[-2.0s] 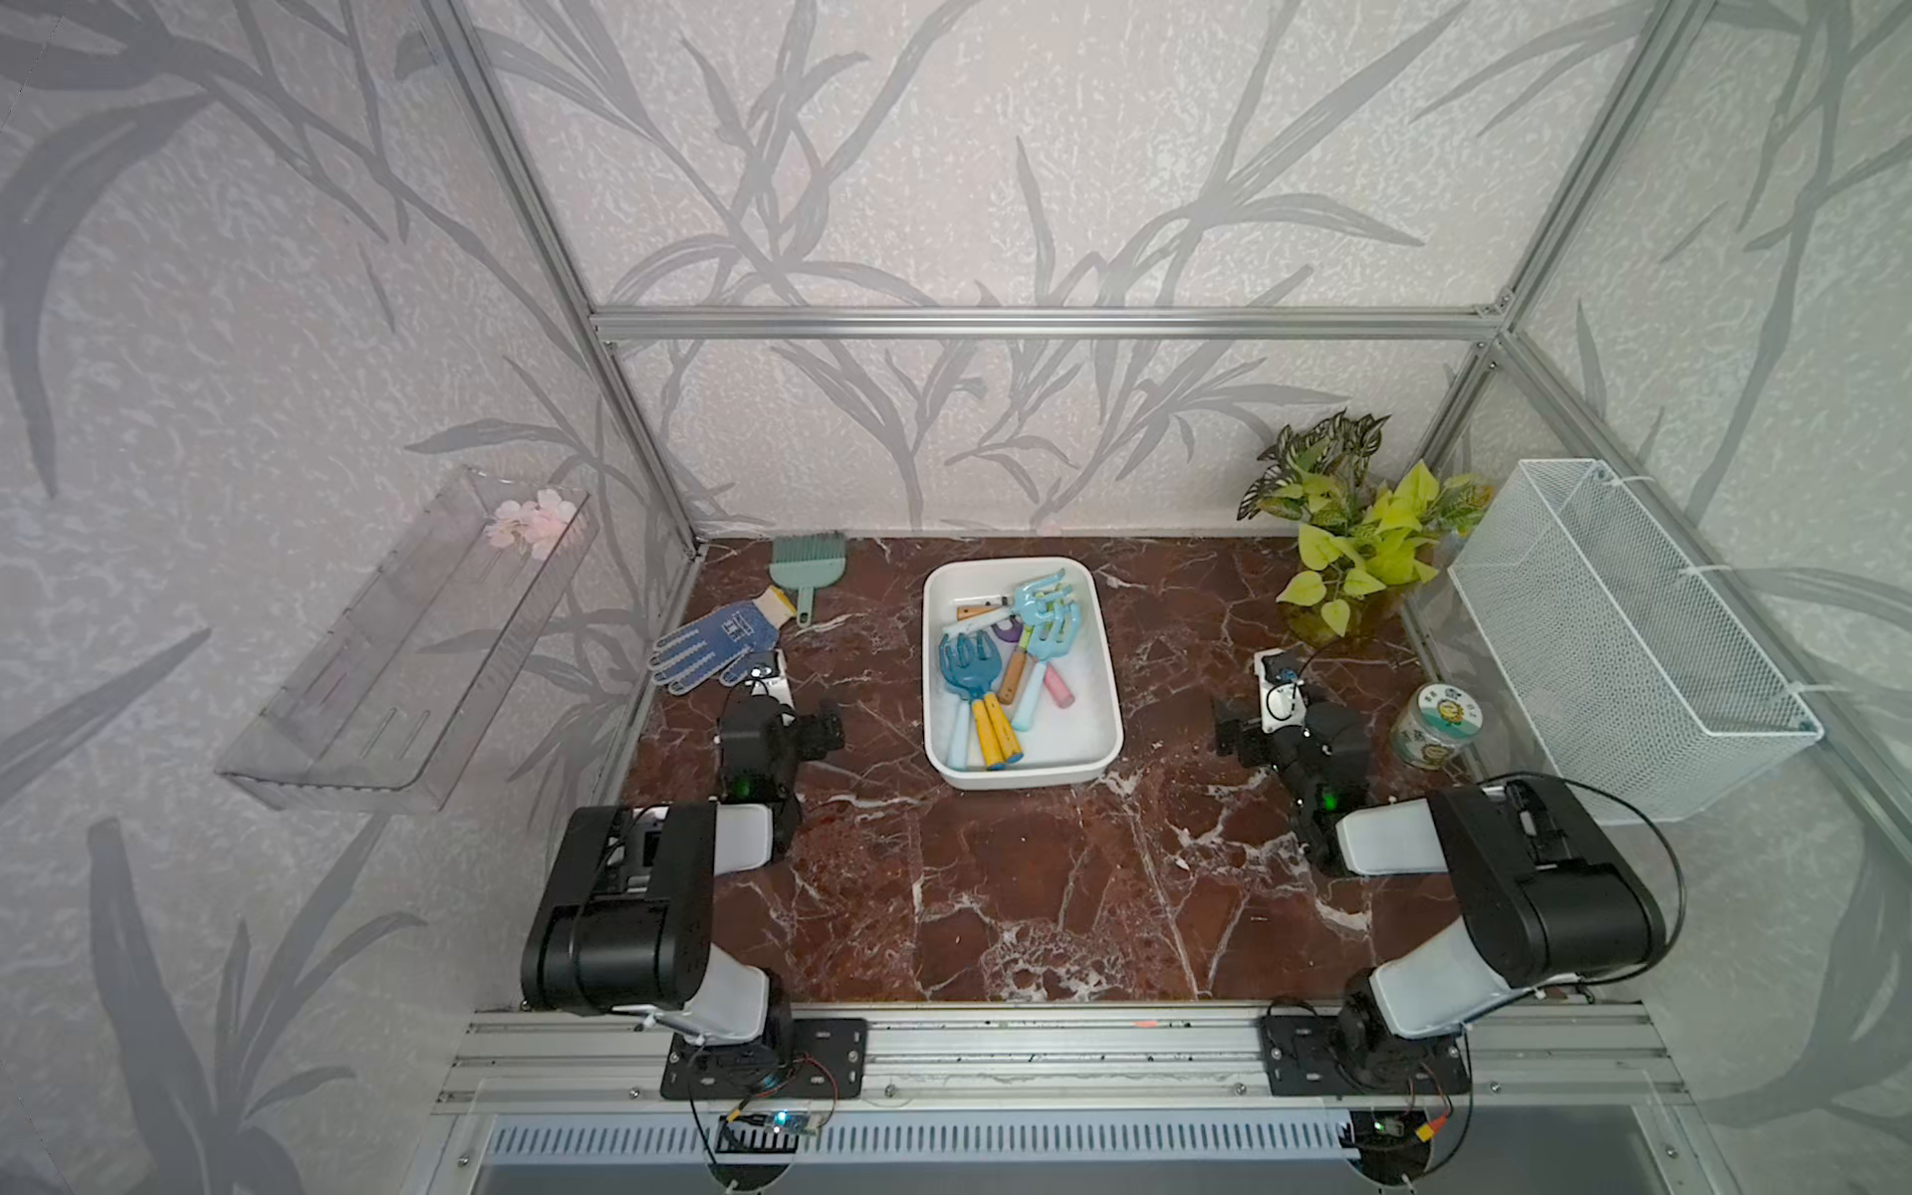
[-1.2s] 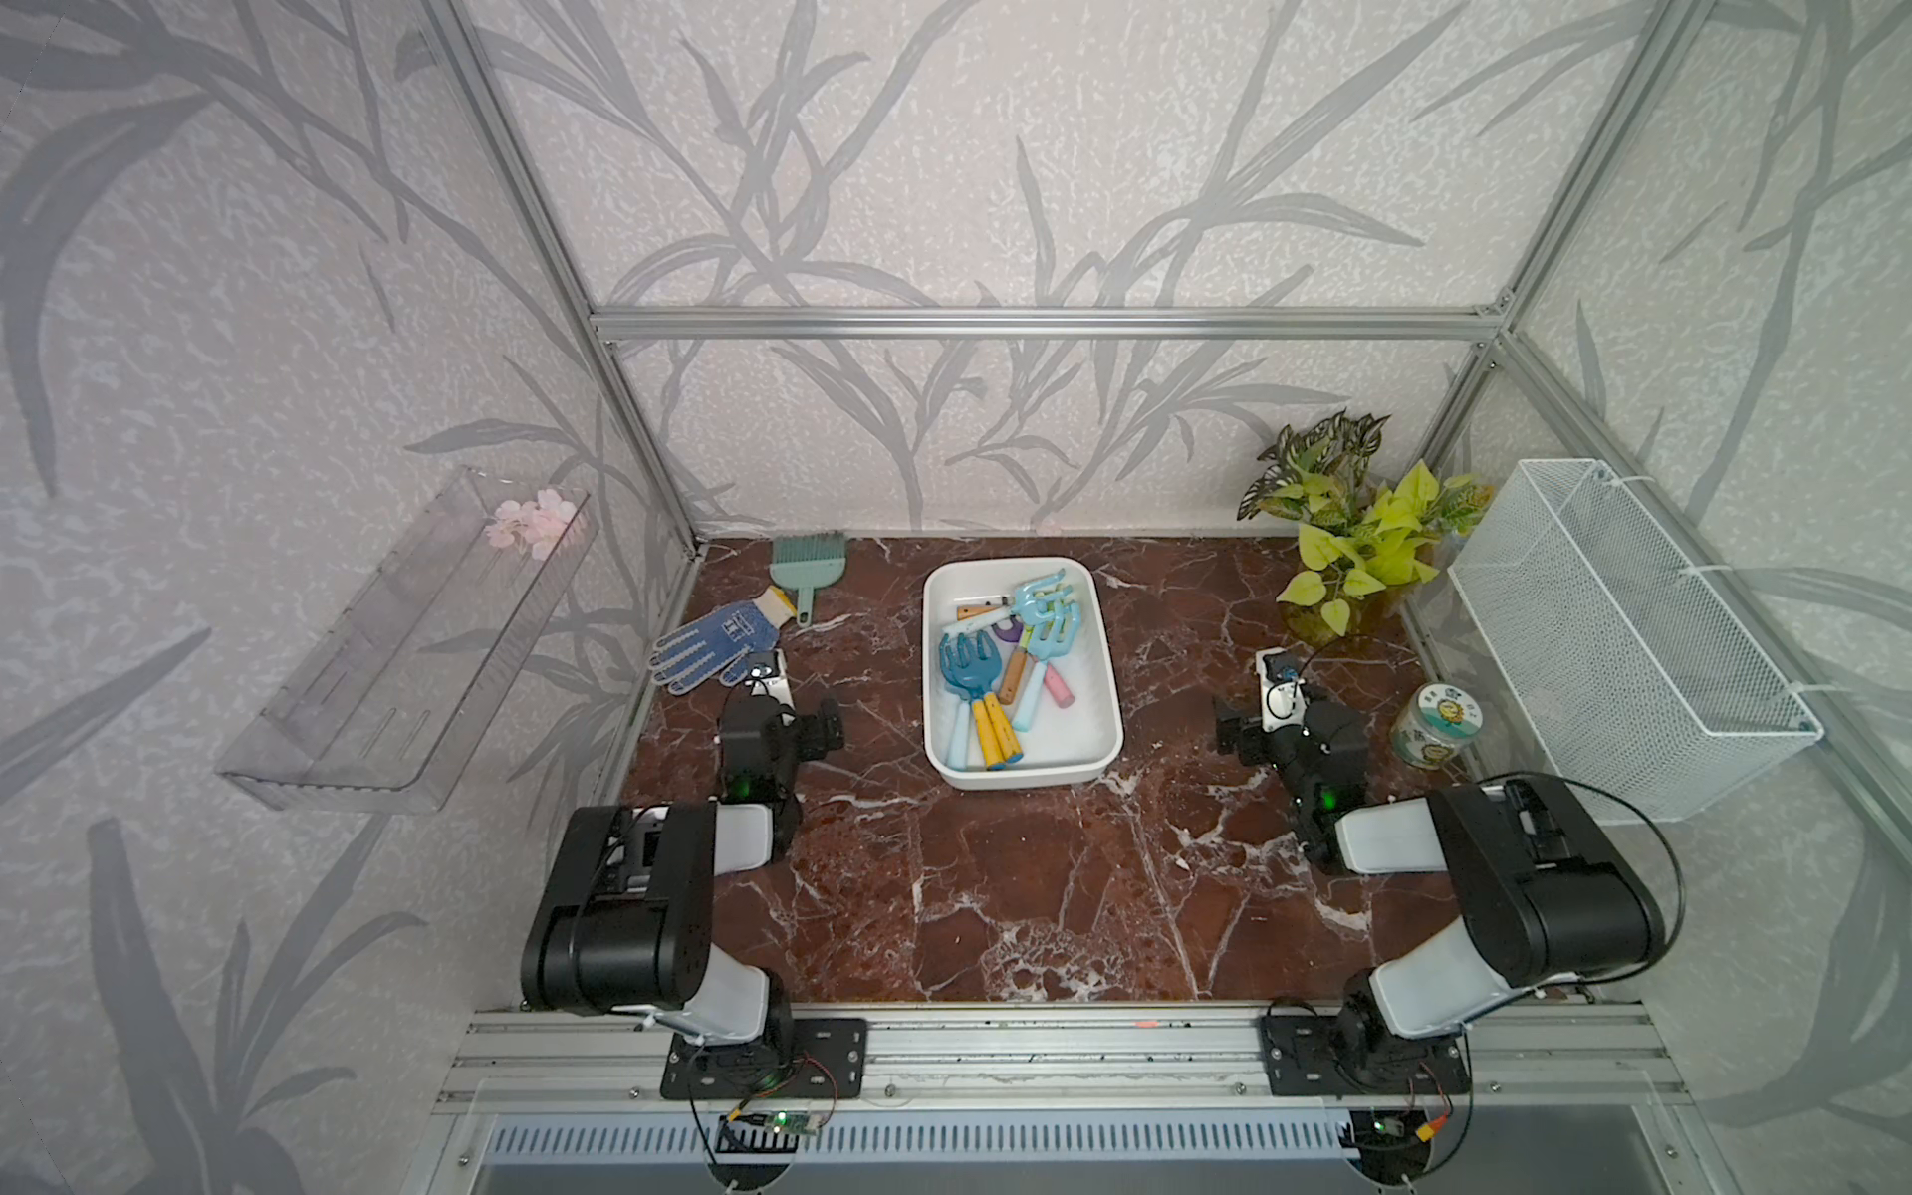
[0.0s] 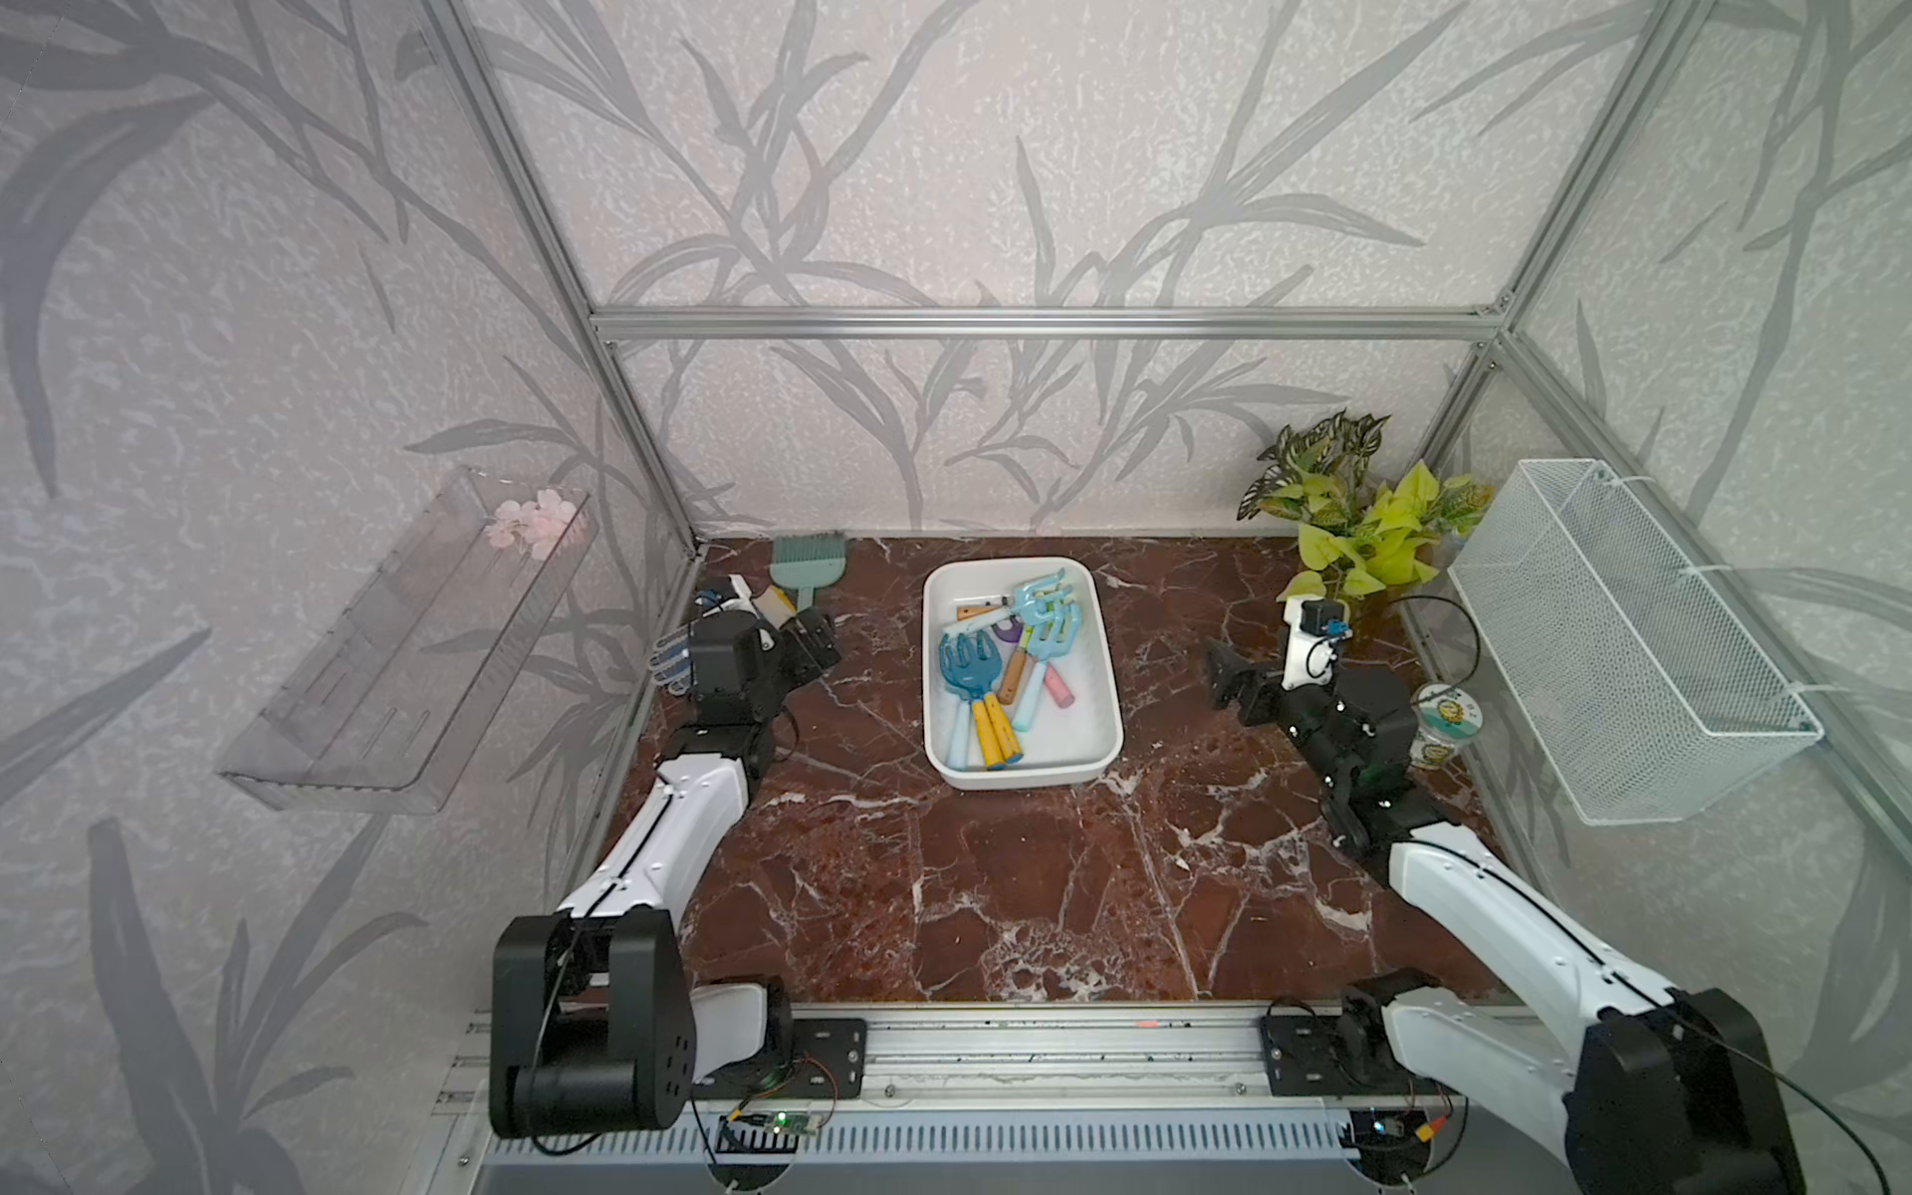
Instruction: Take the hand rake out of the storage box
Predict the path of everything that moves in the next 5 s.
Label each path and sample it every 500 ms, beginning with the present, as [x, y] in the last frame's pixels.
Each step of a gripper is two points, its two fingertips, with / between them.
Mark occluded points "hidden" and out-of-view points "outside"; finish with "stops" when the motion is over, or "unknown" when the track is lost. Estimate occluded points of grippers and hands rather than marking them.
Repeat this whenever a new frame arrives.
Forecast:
white storage box: [1019, 669] [1019, 669] [1019, 669] [1019, 669] [1019, 669] [1039, 691] [1058, 720] stops
light blue hand fork with pale handle: [1016, 603] [1016, 603] [1016, 603] [1016, 603] [1016, 603] [1032, 621] [1050, 646] stops
light blue hand fork: [1040, 657] [1040, 657] [1040, 657] [1040, 657] [1040, 657] [1060, 679] [1080, 708] stops
teal hand rake with yellow handle: [986, 693] [986, 693] [986, 693] [986, 693] [986, 693] [1006, 713] [1023, 741] stops
robot's left gripper: [768, 646]/[830, 614] [846, 654]/[895, 635] [867, 667]/[915, 650] [865, 671]/[914, 656] [865, 668]/[914, 653] [865, 670]/[914, 656] [868, 667]/[918, 653] [886, 670]/[935, 658] [932, 664]/[984, 662] [1016, 679]/[1062, 687] [1039, 721]/[1088, 733]
robot's right gripper: [1207, 641]/[1278, 633] [1143, 657]/[1201, 647] [1106, 651]/[1142, 645] [1093, 656]/[1128, 651] [1099, 656]/[1115, 655] [1117, 684]/[1124, 684] [1146, 730]/[1153, 731] [1123, 738]/[1147, 741] [1130, 707]/[1184, 703] [1181, 707]/[1230, 711] [1189, 700]/[1237, 707]

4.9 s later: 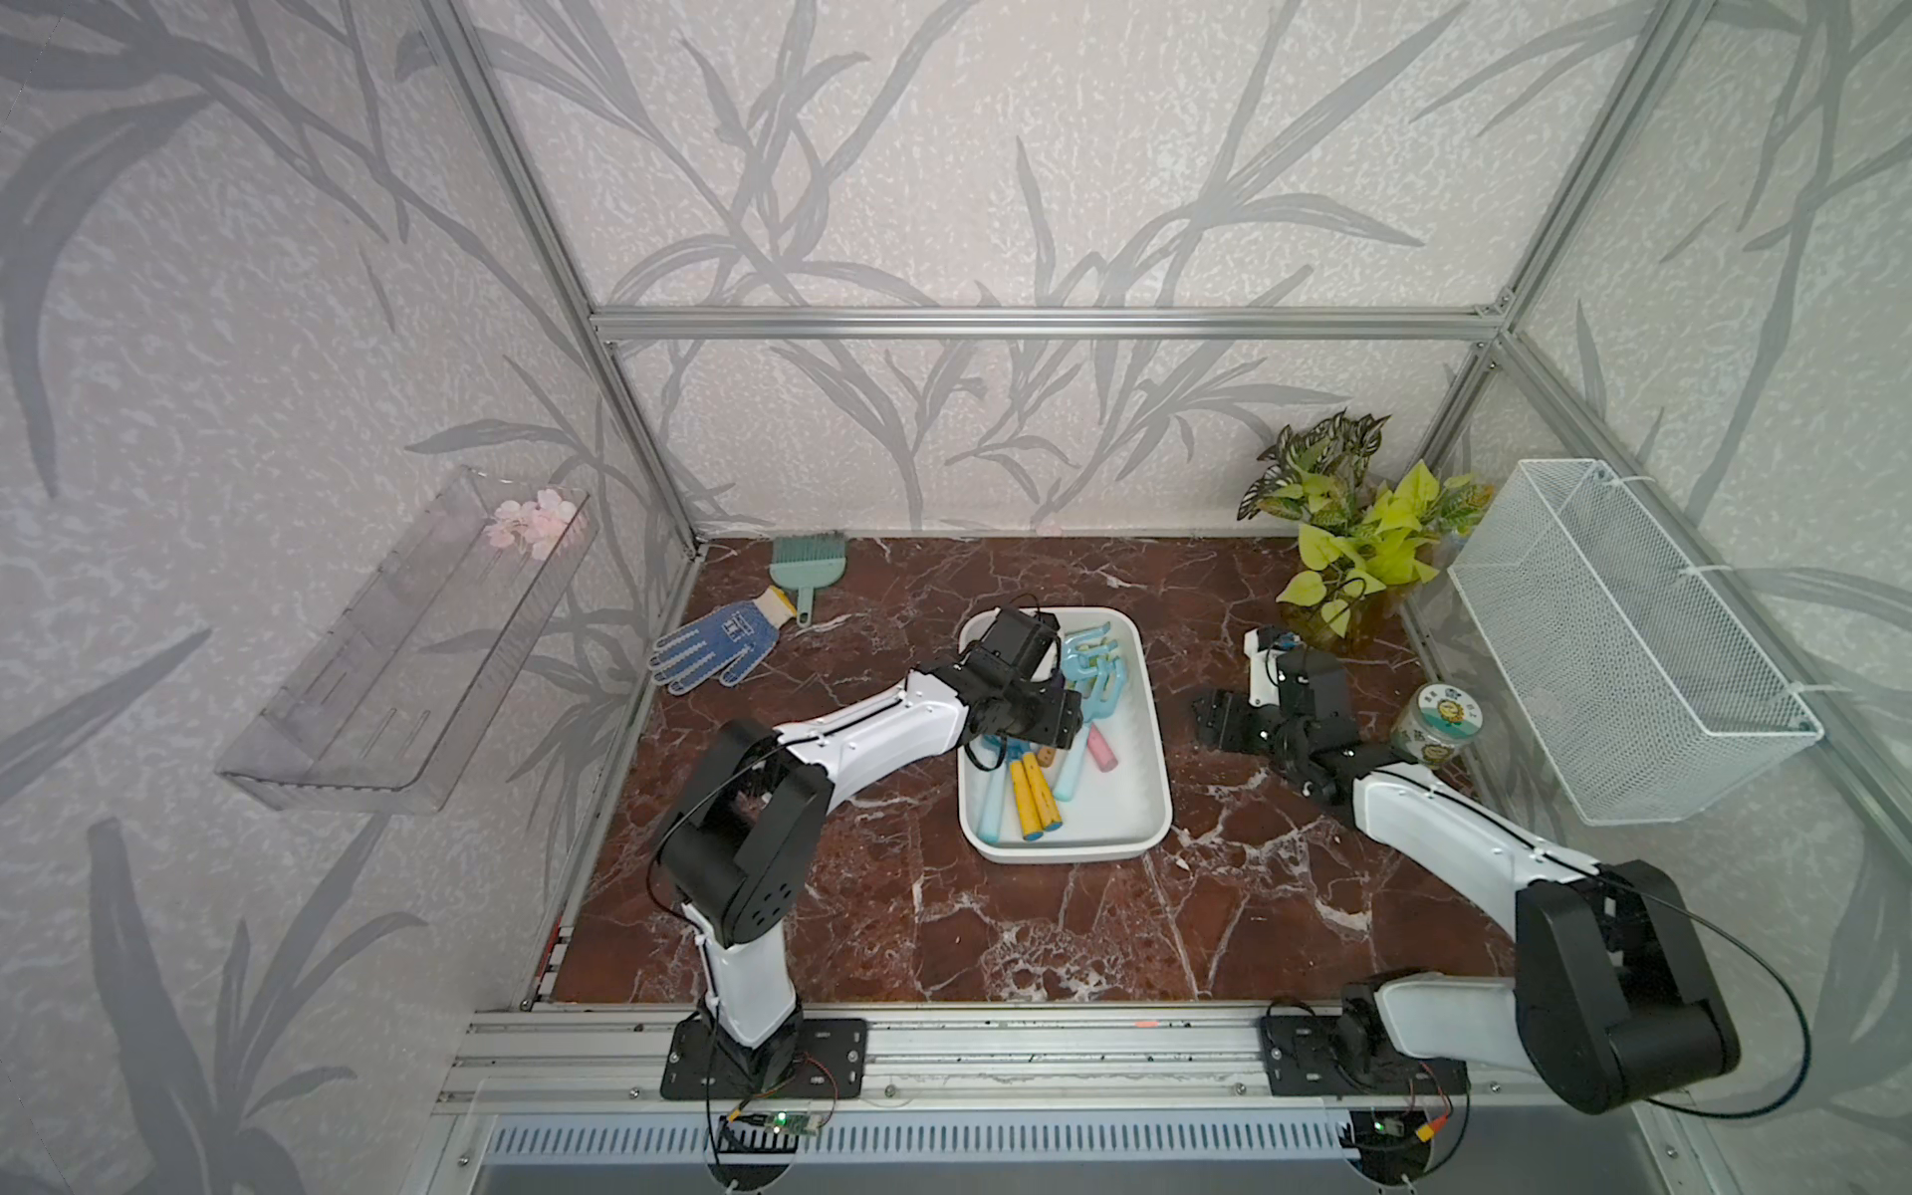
robot's left gripper: [1032, 713]/[1082, 725] [1069, 736]/[1110, 748] [1072, 743]/[1106, 753] [1076, 750]/[1093, 755] [1080, 746]/[1094, 750] [1075, 760]/[1089, 764] [996, 727]/[1066, 746] [994, 621]/[1041, 653] [1005, 667]/[1031, 693] [1012, 673]/[1028, 690] [1007, 681]/[1034, 708]
robot's right gripper: [1188, 702]/[1238, 708] [1190, 698]/[1237, 705] [1182, 698]/[1243, 708] [1181, 698]/[1243, 708] [1178, 699]/[1239, 708] [1162, 697]/[1217, 703] [1151, 701]/[1205, 704] stops

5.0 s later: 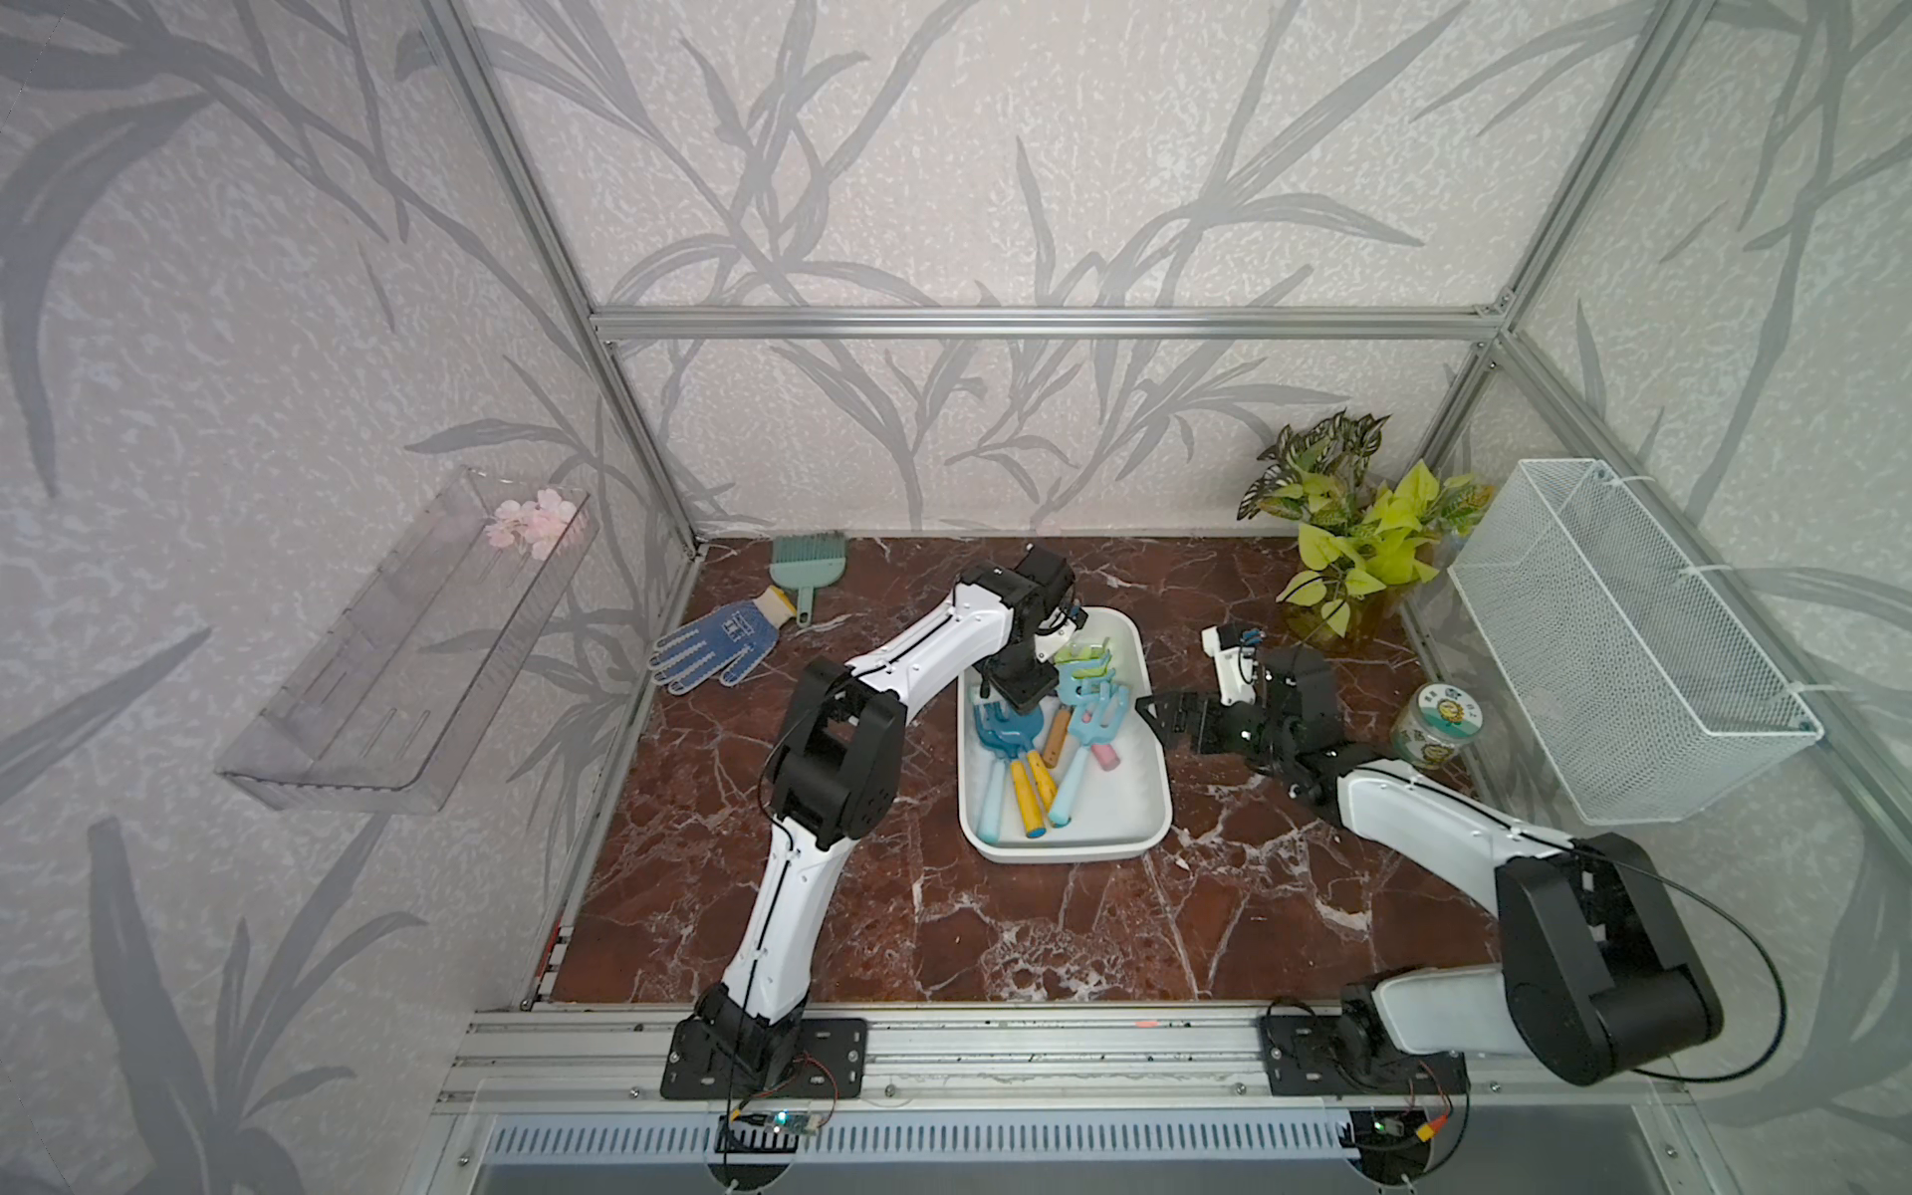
light blue hand fork with pale handle: [1061, 690] [1061, 690] [1056, 688] [1049, 684] [1019, 687] [983, 660] [928, 634] [917, 641] stops
robot's left gripper: [1007, 681]/[1034, 708] [1008, 679]/[1032, 704] [1011, 678]/[1032, 702] [1015, 691]/[1025, 702] [1002, 704]/[1015, 714] [964, 674]/[979, 681] [908, 638]/[924, 639] [897, 657]/[912, 658] [902, 671]/[916, 672] stops

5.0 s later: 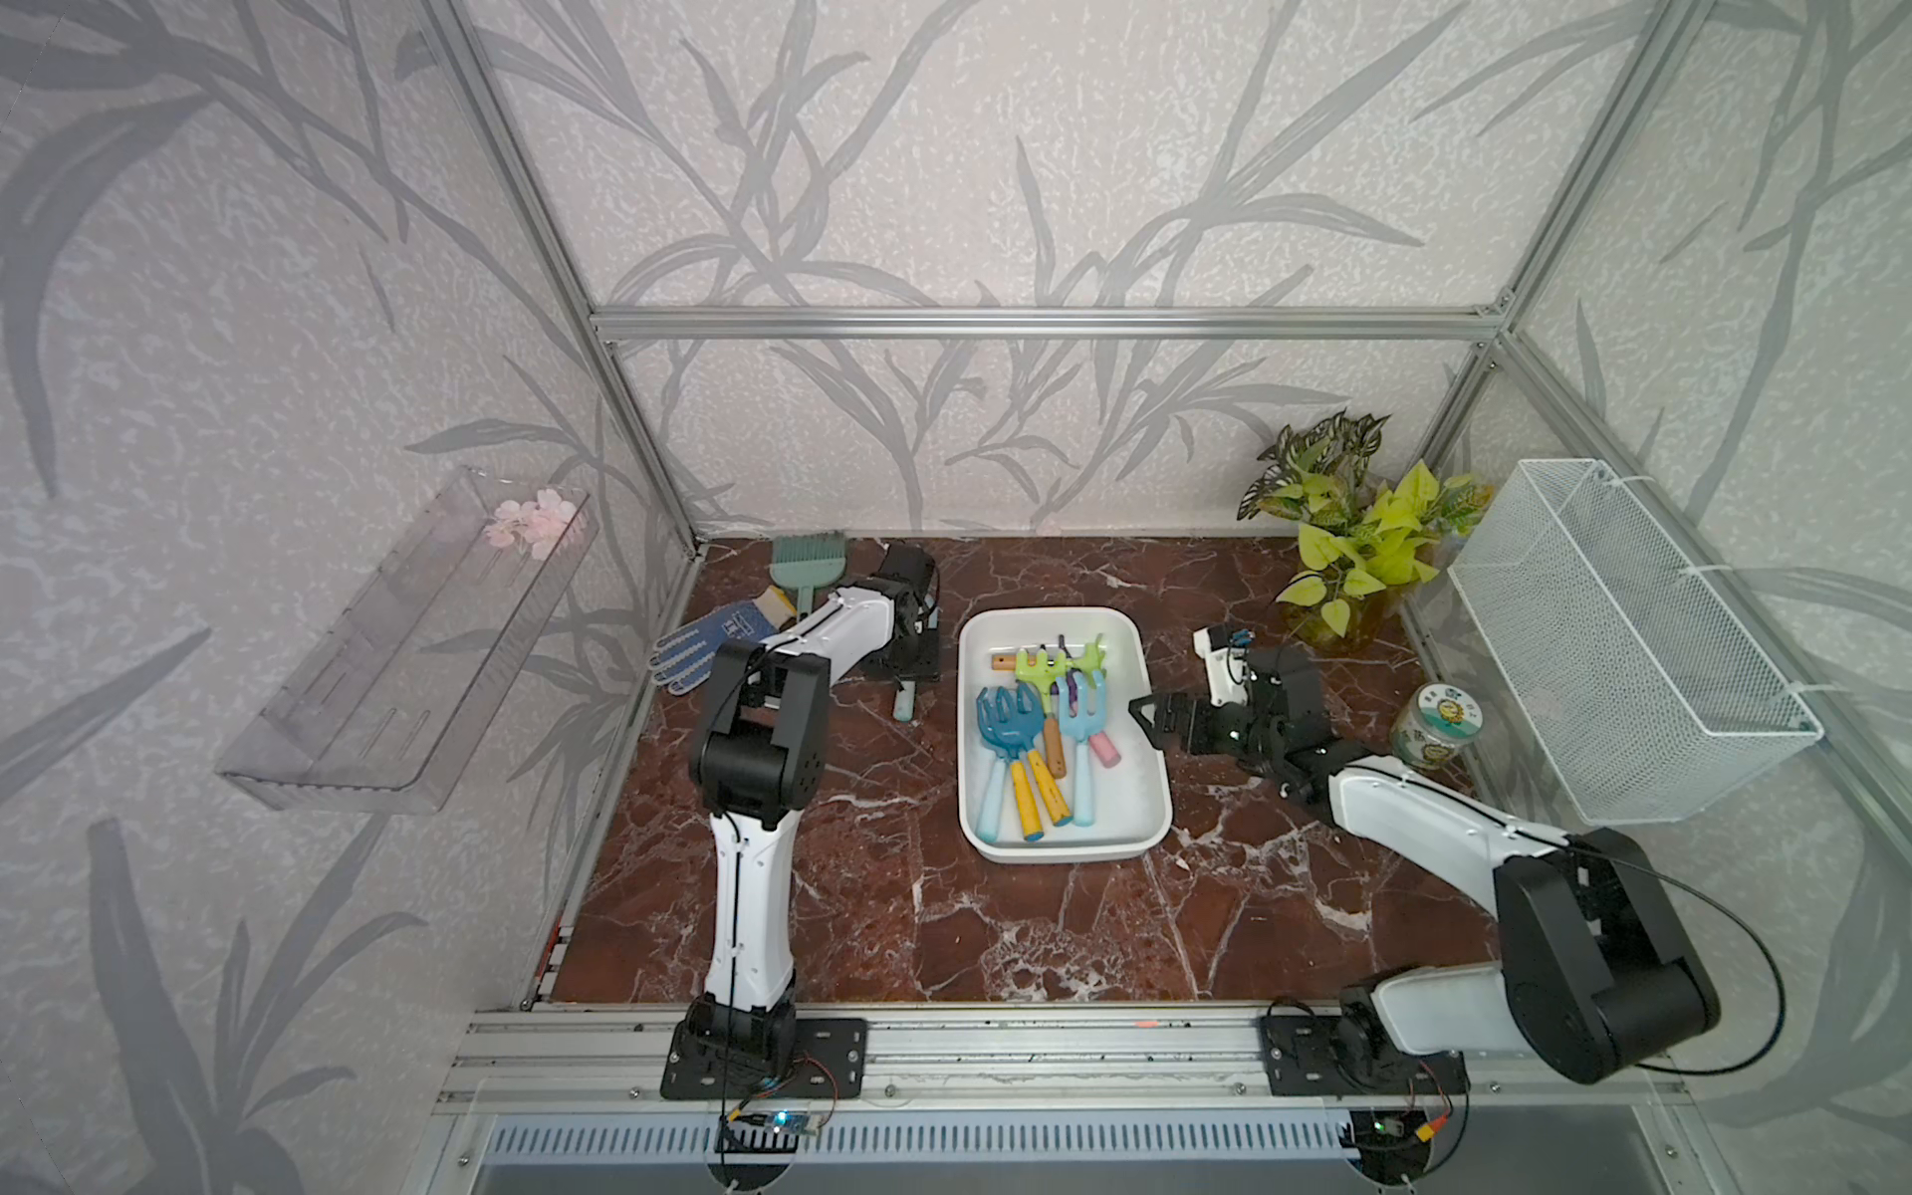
light blue hand fork: [1081, 741] [1081, 741] [1081, 741] [1081, 741] [1081, 741] [1079, 743] [1082, 742] [1081, 729] [1106, 695] [1140, 666] [1168, 643]
robot's right gripper: [1130, 707]/[1184, 707] [1092, 714]/[1157, 701] [1092, 767]/[1153, 747] [1069, 771]/[1118, 753] [1060, 769]/[1093, 757] [1067, 774]/[1090, 765] [1077, 775]/[1093, 769] [1078, 745]/[1095, 739] [1126, 706]/[1142, 703] [1158, 668]/[1174, 666] [1169, 667]/[1184, 665]

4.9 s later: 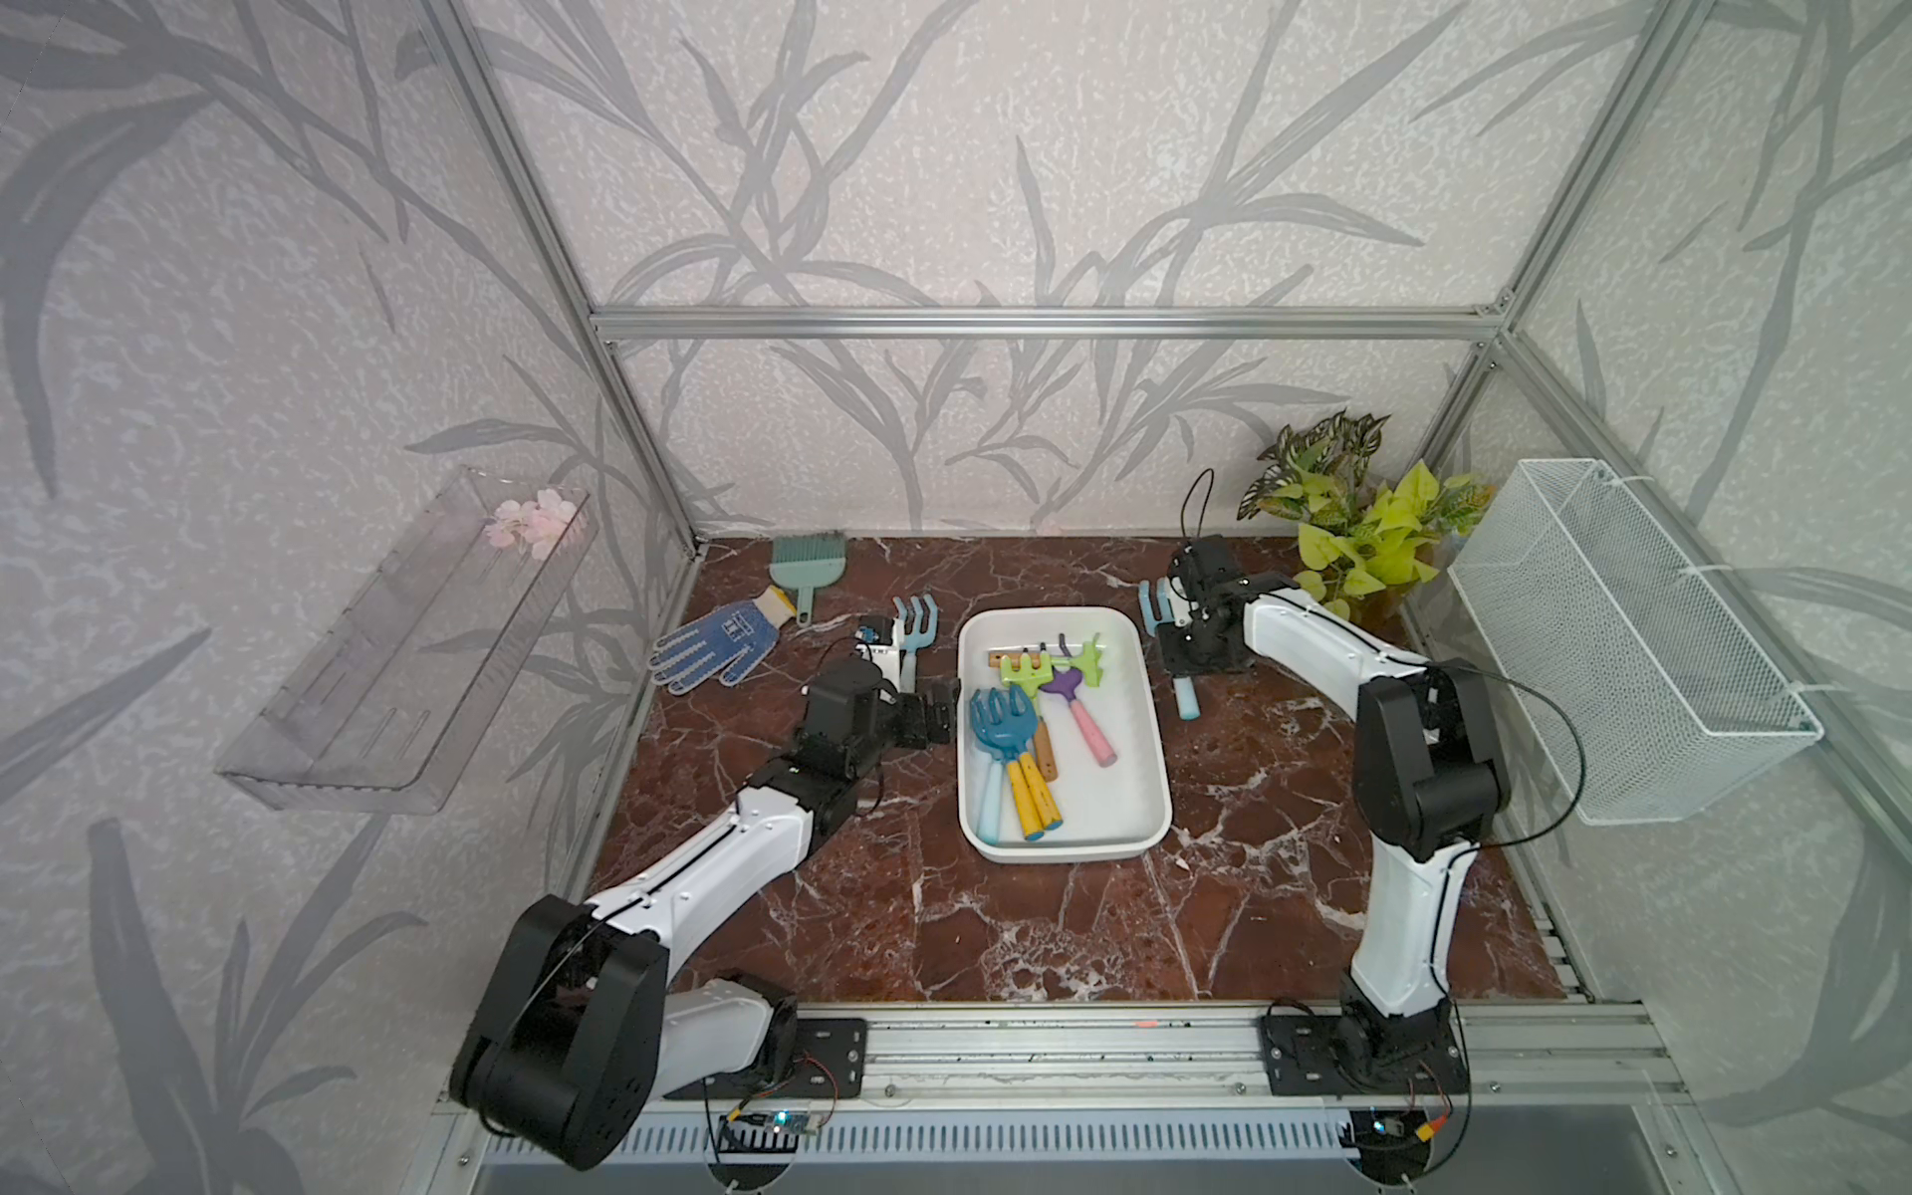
teal hand rake with yellow handle: [1025, 753] [1025, 753] [1025, 753] [1025, 753] [1025, 753] [1025, 753] [1025, 753] [1026, 753] [1032, 747] [1040, 715] [1037, 669]
robot's left gripper: [890, 680]/[958, 686] [893, 680]/[961, 687] [895, 681]/[962, 688] [900, 678]/[967, 685] [899, 678]/[963, 681] [859, 676]/[923, 670] [860, 676]/[923, 670] [860, 676]/[923, 670] [863, 675]/[925, 669] [892, 669]/[947, 669] [975, 659]/[1003, 670]
robot's right gripper: [1168, 666]/[1183, 664] [1165, 678]/[1180, 677] [1163, 669]/[1183, 669] [1166, 675]/[1205, 674] [1082, 711]/[1118, 695] [1040, 792]/[1070, 771] [1028, 803]/[1061, 781] [1028, 800]/[1050, 787] [1037, 800]/[1054, 791] [1046, 761]/[1062, 755] [1032, 713]/[1041, 712]

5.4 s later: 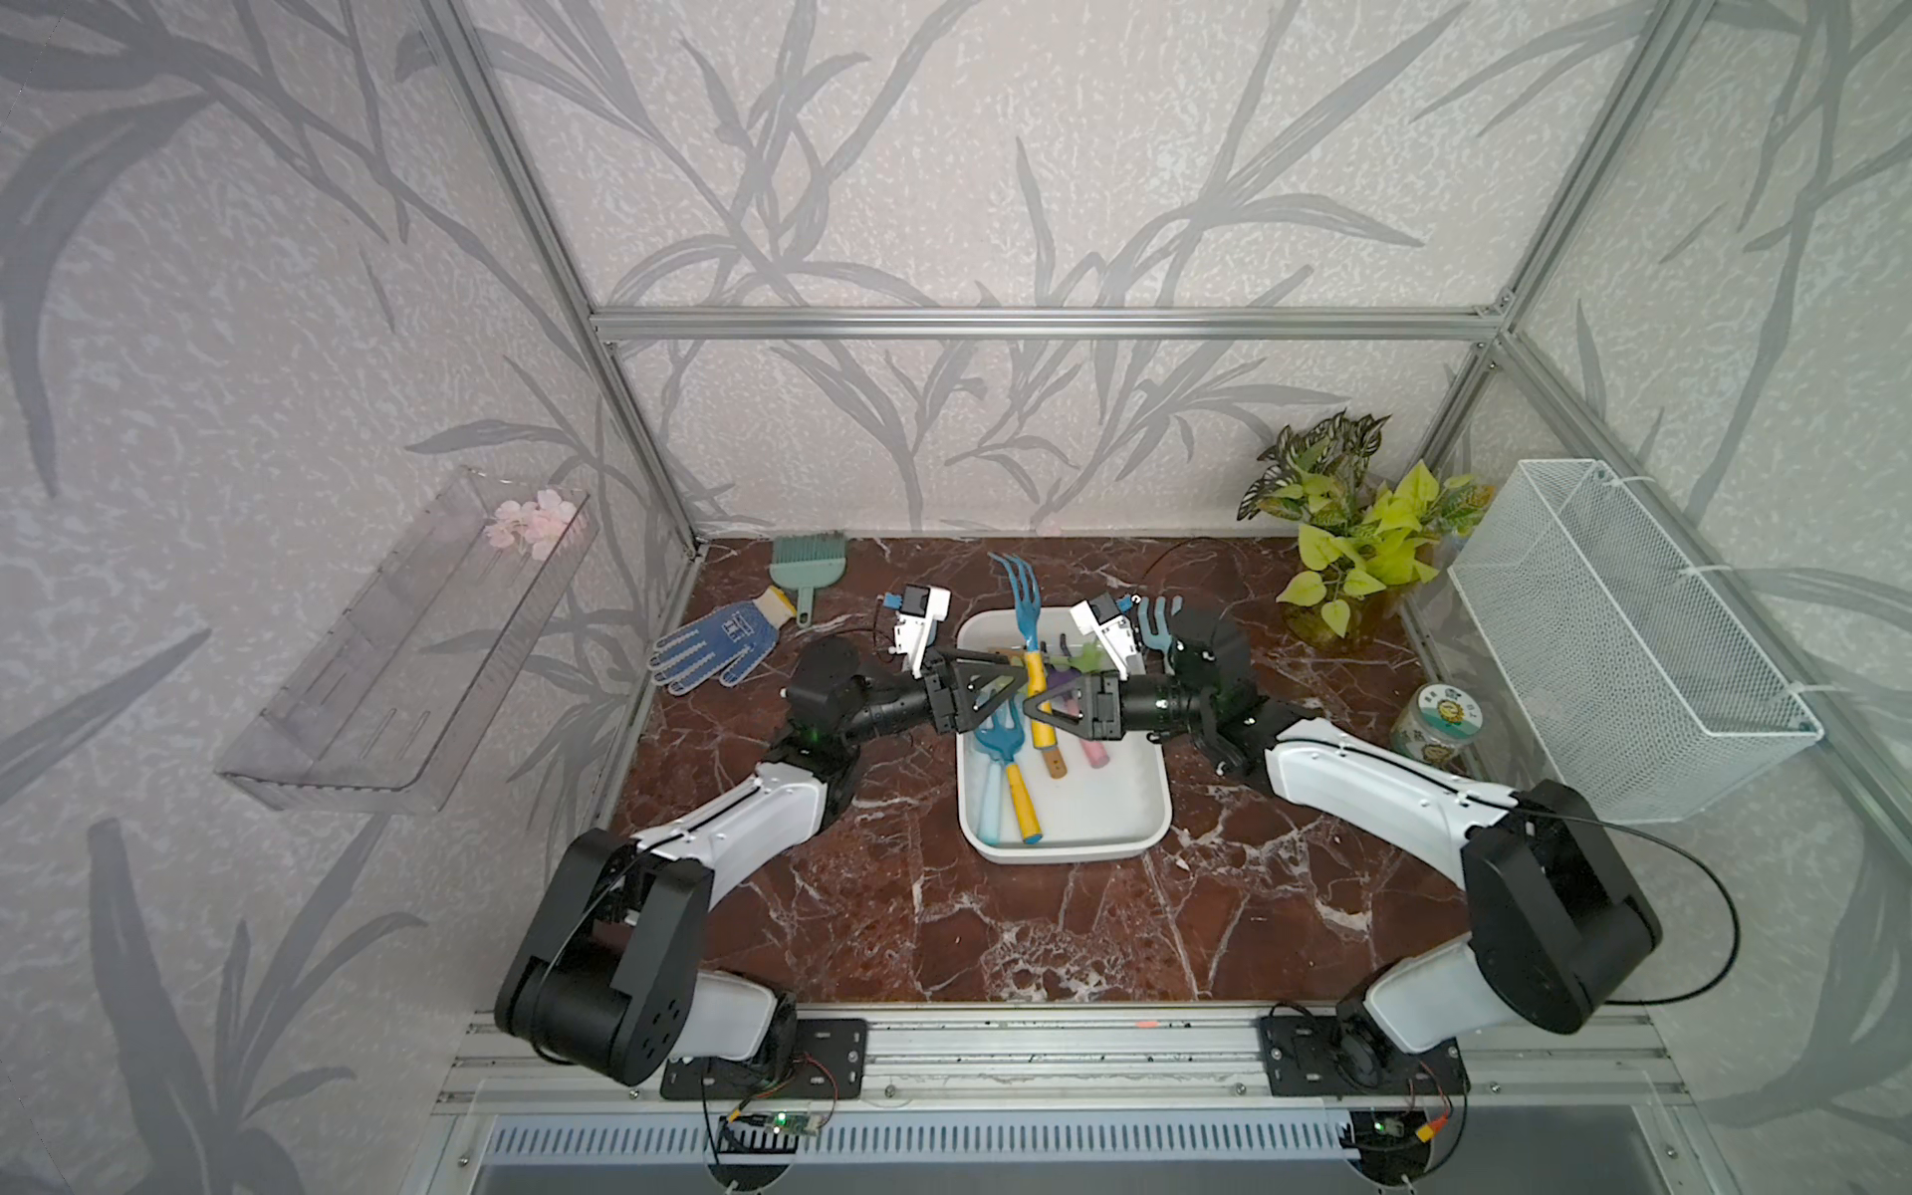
teal hand rake with yellow handle: [1031, 645] [1019, 648] [1016, 657] [975, 657] [914, 645] [879, 642] [862, 651] stops
robot's left gripper: [1008, 664]/[1026, 677] [1027, 670]/[1036, 680] [1031, 671]/[1034, 674] [990, 664]/[998, 666] [905, 658]/[918, 659] [864, 649]/[877, 649] stops
robot's right gripper: [1025, 704]/[1030, 702] [1014, 715]/[1017, 712] [1014, 723]/[1018, 719] [1030, 723]/[1050, 706] [1065, 751]/[1117, 722] [1084, 747]/[1143, 720] stops

